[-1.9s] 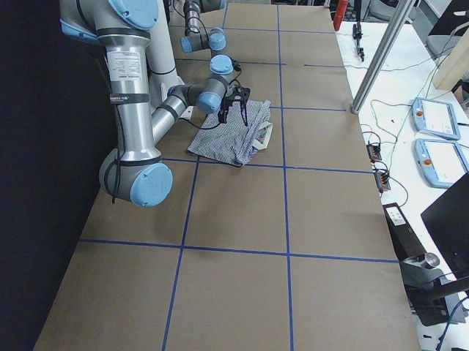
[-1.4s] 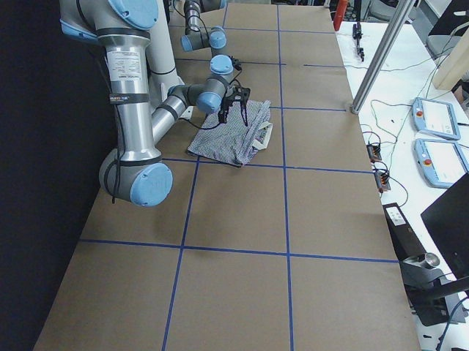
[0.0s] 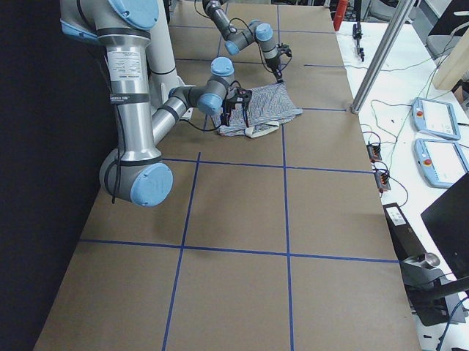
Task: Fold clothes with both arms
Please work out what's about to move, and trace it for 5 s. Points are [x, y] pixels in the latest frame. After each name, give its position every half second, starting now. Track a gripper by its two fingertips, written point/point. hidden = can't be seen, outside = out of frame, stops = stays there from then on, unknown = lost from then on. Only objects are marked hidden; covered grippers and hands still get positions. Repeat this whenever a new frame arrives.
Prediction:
striped shirt with white collar: [257, 110] [262, 110] [267, 109] stops
robot's left gripper: [279, 84]/[279, 84] [302, 89]/[302, 89] [308, 87]/[309, 89] [303, 77]/[306, 84] [286, 62]/[287, 67] [274, 52]/[275, 59] [269, 51]/[270, 58] stops
robot's right gripper: [233, 110]/[228, 125] [234, 109]/[229, 125] [238, 107]/[233, 123] [243, 107]/[239, 121] [243, 106]/[241, 120] [236, 106]/[235, 118] [234, 108]/[233, 118] [232, 113]/[233, 122] [232, 117]/[234, 125] [231, 123]/[233, 132] [238, 111]/[242, 120]

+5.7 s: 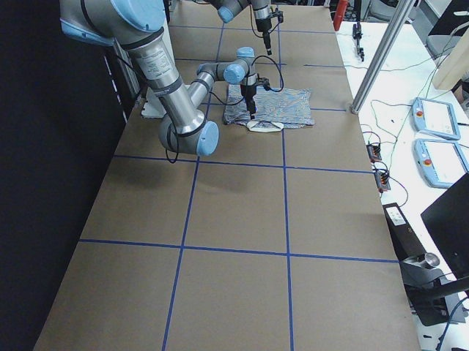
robot's left gripper: [268, 50]/[269, 56] [268, 50]/[269, 56] [268, 50]/[269, 56] [268, 51]/[269, 57] [268, 51]/[269, 57] [268, 51]/[269, 57] [268, 50]/[269, 56] [268, 51]/[269, 57] [268, 51]/[269, 57] [267, 52]/[268, 57] [247, 66]/[252, 72]
robot's right gripper: [249, 111]/[252, 119] [248, 115]/[251, 123] [246, 117]/[250, 125] [247, 119]/[250, 127] [247, 127]/[252, 134] [255, 119]/[260, 126] [274, 112]/[279, 120] [276, 117]/[283, 125] [281, 130]/[289, 138] [285, 132]/[293, 141] [272, 115]/[277, 127]

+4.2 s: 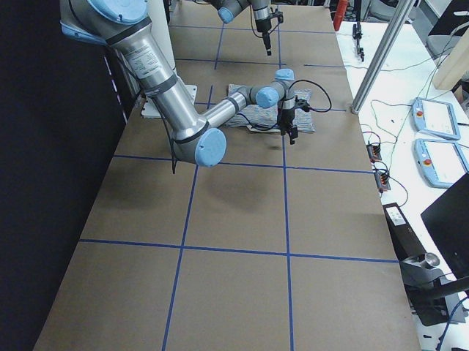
robot's left gripper: [268, 51]/[269, 57] [264, 54]/[267, 59] [240, 71]/[246, 78] [233, 83]/[240, 91] [232, 84]/[240, 92] [232, 84]/[239, 91] [230, 84]/[237, 91] [229, 85]/[235, 92] [231, 88]/[232, 90] [231, 86]/[231, 86] [227, 82]/[228, 82]
robot's right gripper: [283, 136]/[292, 144] [282, 126]/[290, 136] [267, 112]/[271, 124] [262, 108]/[264, 121] [262, 108]/[264, 121] [262, 107]/[264, 120] [261, 107]/[264, 120] [261, 108]/[264, 121] [261, 108]/[264, 121] [260, 107]/[262, 120] [247, 102]/[244, 114]

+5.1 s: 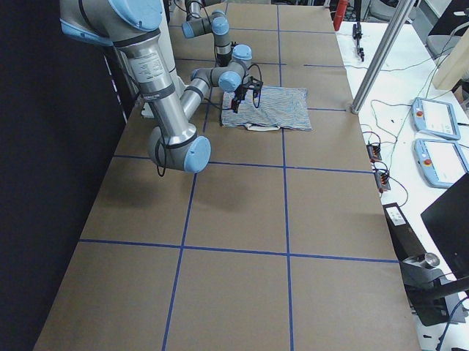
robot's left gripper: [227, 82]/[227, 83] [227, 83]/[227, 83] [226, 83]/[227, 83] [226, 83]/[226, 83] [226, 83]/[226, 83] [226, 83]/[226, 83] [226, 83]/[226, 83] [225, 83]/[225, 83] [221, 83]/[221, 84] [210, 82]/[210, 82] [213, 79]/[213, 79]
robot's right gripper: [243, 101]/[237, 113] [236, 103]/[225, 113] [235, 109]/[223, 118] [232, 114]/[221, 122] [232, 115]/[221, 123] [230, 116]/[223, 121] [229, 117]/[225, 120] [228, 116]/[227, 118] [227, 112]/[226, 112] [216, 105]/[215, 106] [220, 103]/[219, 103]

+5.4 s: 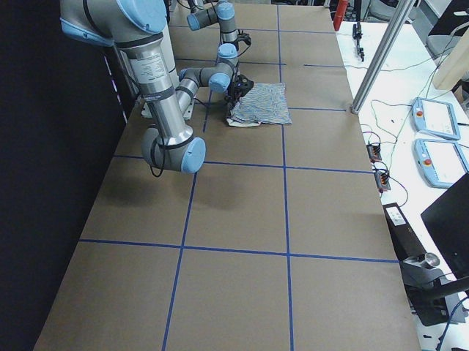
striped shirt with white collar: [259, 104] [263, 104] [267, 105] [271, 105] stops
robot's left gripper: [234, 75]/[234, 75] [243, 78]/[243, 79] [268, 76]/[269, 76] [281, 73]/[285, 78] [282, 64]/[287, 70] [286, 37]/[289, 43] [290, 0]/[290, 8] outside outside outside outside
robot's right gripper: [237, 104]/[236, 105] [249, 102]/[248, 103] [278, 108]/[277, 109] [300, 105]/[293, 114] [301, 99]/[294, 112] [301, 103]/[302, 116] [302, 145]/[308, 161] [280, 195]/[284, 218] [264, 206]/[265, 231] [259, 220]/[260, 245] [256, 229]/[257, 255]

